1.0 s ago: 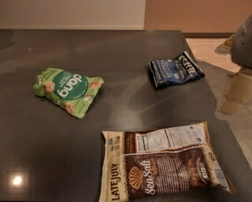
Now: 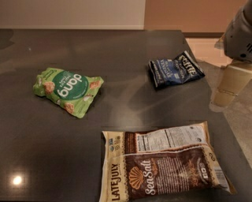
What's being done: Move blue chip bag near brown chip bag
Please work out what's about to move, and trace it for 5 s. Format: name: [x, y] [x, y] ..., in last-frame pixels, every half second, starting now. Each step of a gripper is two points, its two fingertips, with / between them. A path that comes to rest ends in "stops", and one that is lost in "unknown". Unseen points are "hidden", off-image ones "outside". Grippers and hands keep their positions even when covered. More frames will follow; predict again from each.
robot gripper: [216, 108]/[217, 46] [210, 97]/[215, 40] [206, 87]/[215, 37] [200, 84]/[214, 41] [195, 86]/[211, 48] [189, 86]/[207, 54] [186, 82]/[202, 59] [184, 78]/[195, 65] [181, 77]/[189, 69] [182, 73]/[186, 71] [185, 69]/[187, 68]

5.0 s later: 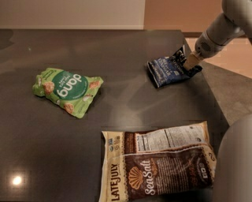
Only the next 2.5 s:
blue chip bag: [173, 69] [170, 71] [164, 71] [158, 72] [154, 80] [151, 88]
robot gripper: [185, 69]/[187, 68] [184, 66]/[186, 65] [179, 62]/[181, 62] [173, 61]/[176, 61] [170, 67]/[173, 68] [168, 74]/[171, 74]

